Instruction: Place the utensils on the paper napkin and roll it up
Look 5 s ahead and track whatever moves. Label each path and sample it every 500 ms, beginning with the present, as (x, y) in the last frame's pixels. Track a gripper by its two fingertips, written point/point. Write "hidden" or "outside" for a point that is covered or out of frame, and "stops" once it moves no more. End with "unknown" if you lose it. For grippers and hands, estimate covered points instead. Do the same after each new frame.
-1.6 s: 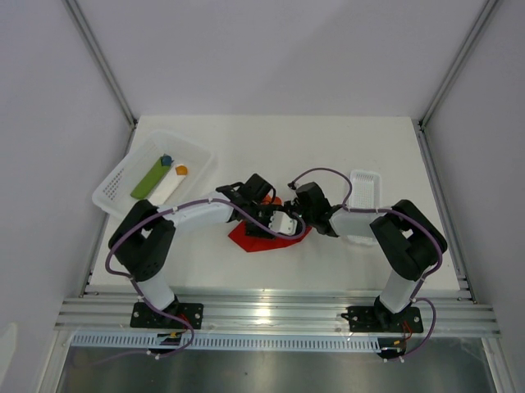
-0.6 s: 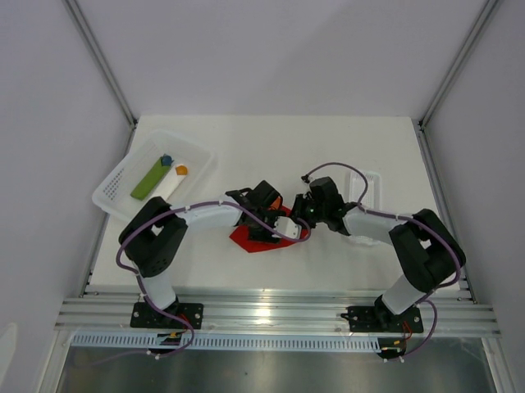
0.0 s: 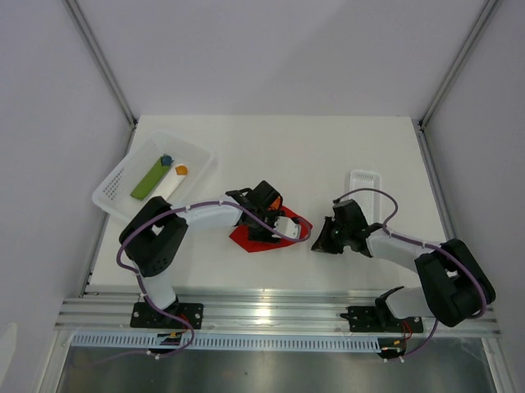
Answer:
robot's left gripper: (267, 226)/(264, 241) (268, 226)/(264, 241) (268, 226)/(265, 241) (268, 226)/(265, 241) (268, 226)/(265, 240) (268, 226)/(265, 240) (268, 225)/(265, 240) (268, 225)/(265, 240) (268, 225)/(265, 240) (267, 223)/(265, 241) (257, 208)/(259, 225)
robot's right gripper: (313, 248)/(313, 248) (298, 237)/(298, 237) (290, 232)/(290, 232) (284, 233)/(284, 233) (288, 232)/(288, 232) (287, 232)/(287, 232) (283, 228)/(283, 228) (285, 223)/(285, 223) (280, 226)/(280, 226) (275, 233)/(275, 233) (276, 232)/(276, 232)

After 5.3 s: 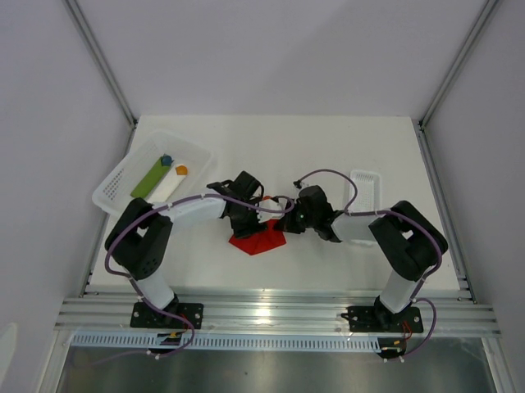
red paper napkin: (259, 230) (259, 230) (259, 230) (261, 230) (262, 230) (263, 230) (263, 230) (265, 227) (267, 225) (270, 223) (274, 223)
robot's left gripper: (245, 222)/(248, 237) (242, 224)/(246, 238) (248, 216)/(254, 232) (255, 217)/(261, 231) (252, 217)/(258, 231) (252, 214)/(258, 229) (248, 214)/(253, 231) (239, 235)/(233, 254) (244, 233)/(240, 242) (241, 233)/(241, 233) (260, 213)/(260, 213)
robot's right gripper: (273, 227)/(273, 227) (263, 231)/(263, 231) (262, 231)/(262, 231) (263, 231)/(263, 231) (265, 228)/(265, 228) (273, 226)/(273, 226) stops

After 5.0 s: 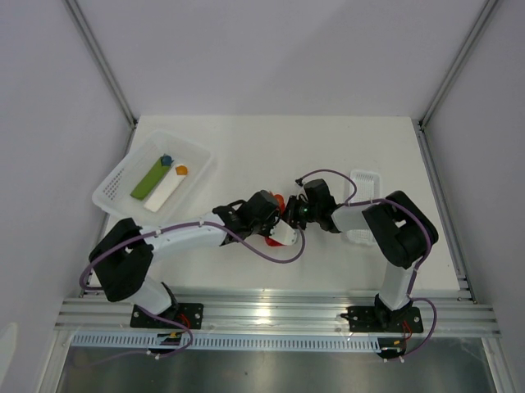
robot's left gripper: (261, 213)/(261, 213) (276, 214)/(276, 214) (278, 215)/(278, 215) (278, 215)/(278, 215) (292, 212)/(292, 212) (289, 218)/(289, 218) (290, 217)/(290, 217) (298, 217)/(298, 217) stops
robot's right gripper: (273, 226)/(273, 226) (273, 226)/(273, 226) (281, 221)/(281, 221) (291, 220)/(291, 220) (286, 220)/(286, 220) (291, 223)/(291, 223) (300, 237)/(304, 239) (302, 234)/(309, 235) (306, 234)/(312, 237) (319, 242)/(322, 243) (329, 246)/(329, 246)

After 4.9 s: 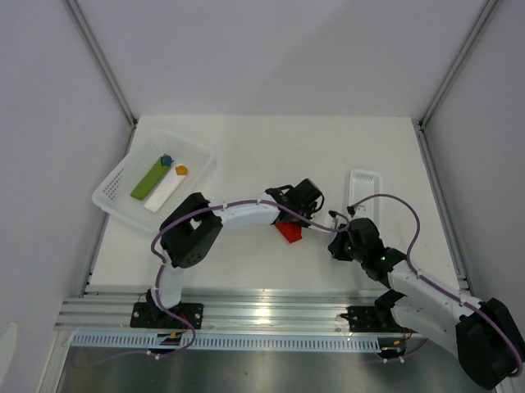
robot's left gripper: (297, 214)/(297, 214) (295, 214)/(295, 214) (293, 213)/(293, 213) (296, 212)/(296, 212) (297, 214)/(297, 214) (297, 214)/(297, 214) (296, 215)/(296, 215) (296, 215)/(296, 215) (294, 214)/(294, 214) (292, 209)/(291, 213) (292, 193)/(291, 206)
robot's right gripper: (329, 247)/(329, 247) (319, 251)/(319, 251) (298, 252)/(298, 252) (302, 244)/(302, 244) (294, 244)/(294, 244) (282, 253)/(282, 253) (276, 235)/(276, 235) (276, 226)/(276, 226) (277, 225)/(277, 225) (281, 229)/(281, 229) (280, 230)/(280, 230)

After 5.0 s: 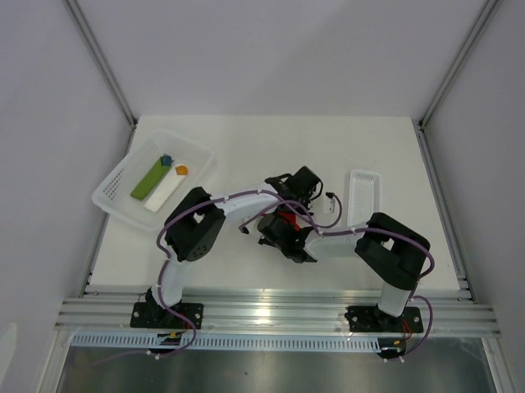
robot's left gripper: (292, 192)/(291, 205) (280, 182)/(281, 197) (277, 171)/(278, 185) (274, 160)/(276, 173) (270, 153)/(275, 164) (259, 182)/(265, 189) (266, 200)/(271, 206) (266, 210)/(272, 215) (269, 206)/(275, 211) (268, 210)/(275, 215) (271, 214)/(277, 219)
robot's right gripper: (280, 230)/(280, 230) (280, 230)/(280, 230) (280, 229)/(280, 229) (282, 228)/(282, 228) (284, 226)/(284, 226) (287, 229)/(287, 229) (286, 230)/(286, 230) (287, 221)/(287, 221) (287, 216)/(287, 216) (290, 215)/(290, 215) (293, 209)/(296, 208)

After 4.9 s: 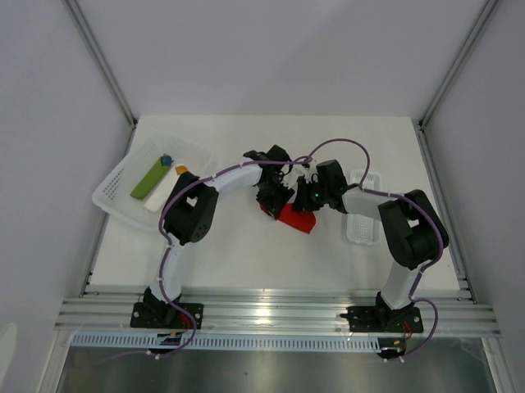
red paper napkin: (290, 215) (290, 215) (287, 216) (286, 218) (284, 218) (279, 219) (277, 218) (275, 217) (275, 216) (276, 213) (277, 210)
robot's left gripper: (271, 214)/(277, 219) (271, 213)/(277, 219) (274, 204)/(280, 211) (264, 224)/(269, 231) (267, 223)/(272, 229) (265, 217)/(272, 222) (258, 215)/(266, 220) (259, 217)/(266, 221) (260, 217)/(267, 221) (252, 203)/(260, 208) (248, 198)/(256, 203)
robot's right gripper: (292, 208)/(295, 208) (297, 210)/(302, 210) (295, 212)/(300, 212) (290, 215)/(297, 215) (288, 213)/(295, 214) (278, 220)/(285, 220) (279, 218)/(286, 219) (274, 215)/(281, 215) (275, 215)/(276, 215) (280, 213)/(280, 213) (281, 206)/(281, 206)

